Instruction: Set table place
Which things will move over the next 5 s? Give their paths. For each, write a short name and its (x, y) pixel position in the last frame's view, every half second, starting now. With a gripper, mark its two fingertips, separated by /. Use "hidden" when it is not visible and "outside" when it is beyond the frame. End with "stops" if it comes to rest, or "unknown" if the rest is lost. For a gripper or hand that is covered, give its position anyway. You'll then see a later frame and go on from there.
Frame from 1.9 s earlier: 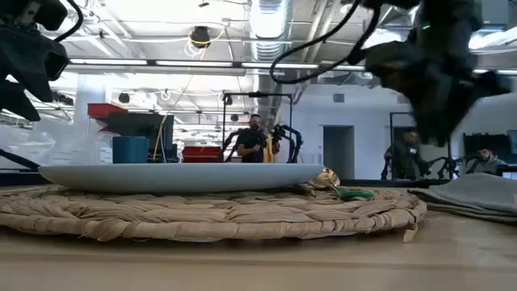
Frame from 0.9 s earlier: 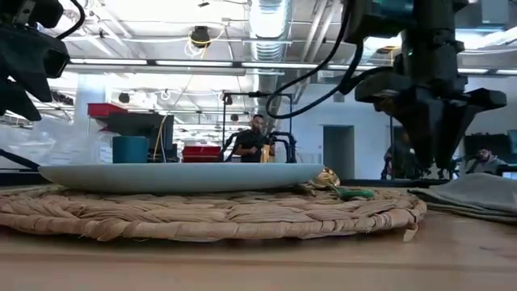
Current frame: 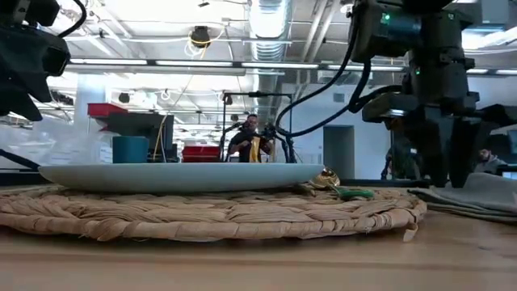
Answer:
left gripper: (50, 101)/(40, 120) (50, 101)/(40, 120) (50, 101)/(40, 120) (56, 101)/(46, 119) (61, 100)/(51, 118) (64, 101)/(53, 118) (69, 105)/(57, 120) (66, 109)/(57, 125) stops
right gripper: (439, 188)/(457, 188) (439, 195)/(450, 196) (427, 195)/(433, 195) (462, 162)/(469, 162) (474, 139)/(482, 139) (445, 138)/(452, 138) outside outside outside outside outside

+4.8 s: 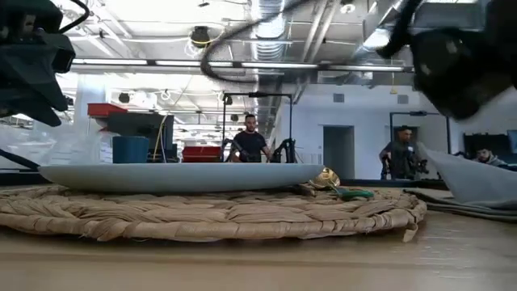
grey cloth napkin: (486, 192) (488, 197) (491, 202) (494, 207) (480, 202) (467, 199) (457, 196) (452, 195) stops
pale blue plate: (182, 178) (182, 178) (182, 178) (182, 178) (173, 179) (162, 179) (149, 178) (143, 178) stops
gold knife: (297, 188) (297, 188) (297, 188) (297, 188) hidden hidden (273, 180) stops
left gripper: (65, 109)/(59, 125) (65, 109)/(59, 125) (65, 109)/(59, 125) (65, 109)/(59, 125) (66, 109)/(60, 125) (70, 108)/(63, 123) (78, 105)/(70, 121) (82, 103)/(74, 119) stops
right gripper: outside outside outside outside outside outside (354, 138)/(358, 138) (320, 123)/(325, 127) (284, 120)/(292, 126) (278, 150)/(291, 153) (275, 168)/(290, 170)

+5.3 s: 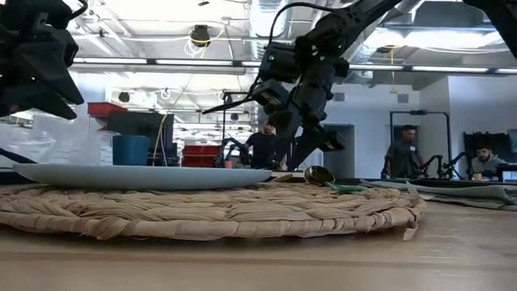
gold knife: (273, 180) (273, 180) (273, 180) (267, 163) (286, 155) (289, 165) (292, 175) (294, 184) (294, 184) (292, 184) (287, 179)
right gripper: (275, 168)/(290, 171) (274, 171)/(292, 175) (285, 177)/(291, 176) (280, 154)/(285, 154) (309, 127)/(315, 126) (309, 138)/(318, 139) (308, 148)/(321, 152) (307, 159)/(323, 164) (301, 168)/(318, 173) (303, 189)/(318, 188) (303, 181)/(311, 179)

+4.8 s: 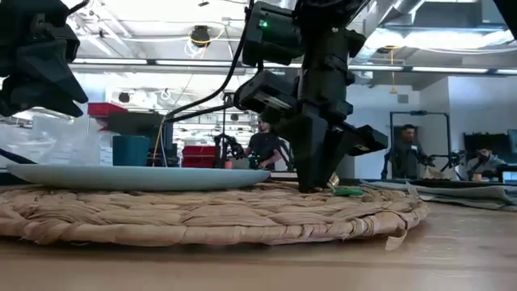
pale blue plate: (138, 178) (131, 178) stops
round woven placemat: (196, 213) (198, 214) (199, 214) (199, 214) (199, 214) (199, 214) (202, 218) (205, 220) stops
gold spoon with green handle: (333, 184) (337, 184) (339, 184) (339, 184) (339, 184) (339, 184) (344, 184) (347, 185) (353, 186) (363, 187) (370, 188)
gold knife: (289, 186) (285, 169) (285, 167) (298, 181) (305, 189) (305, 189) (303, 192) (311, 194) (316, 192) stops
left gripper: (87, 101)/(82, 115) (87, 101)/(82, 115) (89, 101)/(85, 114) (91, 98)/(86, 112) (92, 97)/(87, 111) (93, 98)/(87, 112) (92, 100)/(87, 113) (91, 101)/(86, 114) (91, 101)/(86, 114) (91, 101)/(86, 114) (68, 128)/(60, 137)
right gripper: (305, 192)/(314, 191) (300, 163)/(307, 161) (306, 145)/(316, 149) (297, 146)/(314, 155) (289, 157)/(309, 167) (290, 168)/(309, 176) (280, 180)/(305, 184) (285, 189)/(301, 189) (296, 186)/(304, 186) (301, 179)/(306, 179) (293, 147)/(300, 147)

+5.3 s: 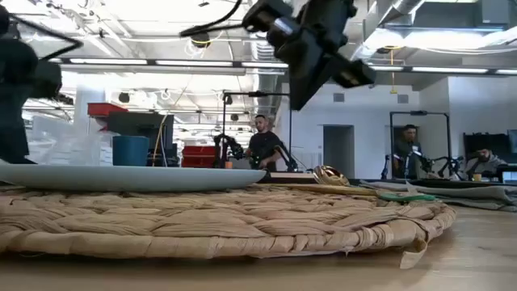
grey cloth napkin: (452, 195) (452, 195) (452, 195) (452, 195) (452, 195) (452, 195) (446, 196) (408, 190) (408, 190) (403, 190) (397, 189)
pale blue plate: (128, 178) (128, 178) (157, 179) (186, 179) stops
gold knife: (318, 188) (318, 188) (328, 189) (338, 190) stops
left gripper: (32, 168)/(21, 171) (36, 173)/(24, 175) (52, 175)/(40, 177) (68, 177)/(55, 179) (43, 145)/(29, 146) outside outside outside (21, 86)/(10, 87) (36, 83)/(14, 85) (55, 80)/(20, 82)
right gripper: (292, 110)/(298, 110) (318, 61)/(324, 61) (329, 64)/(334, 63) (339, 67)/(344, 66) (430, 139)/(437, 138) (448, 179)/(454, 178) (385, 188)/(390, 188) (311, 158)/(314, 157) (325, 159)/(329, 158) (361, 177)/(367, 176) (360, 184)/(366, 184)

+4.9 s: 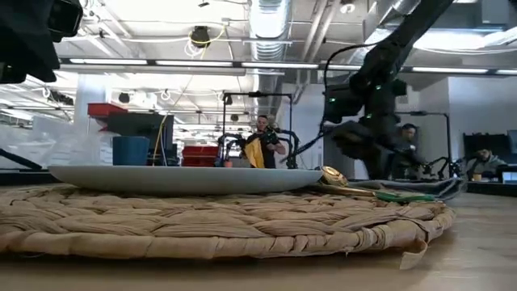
left gripper: (55, 80)/(19, 82) (56, 81)/(23, 82) (106, 74)/(55, 78) (203, 98)/(143, 104) (258, 151)/(228, 154) (274, 178)/(264, 178) (251, 178)/(244, 178) (268, 153)/(263, 153) (263, 171)/(257, 171) (257, 159)/(251, 159) (264, 173)/(258, 173)
right gripper: (375, 185)/(381, 185) (300, 179)/(305, 179) (292, 137)/(296, 136) (355, 57)/(359, 57) outside outside outside outside outside outside outside

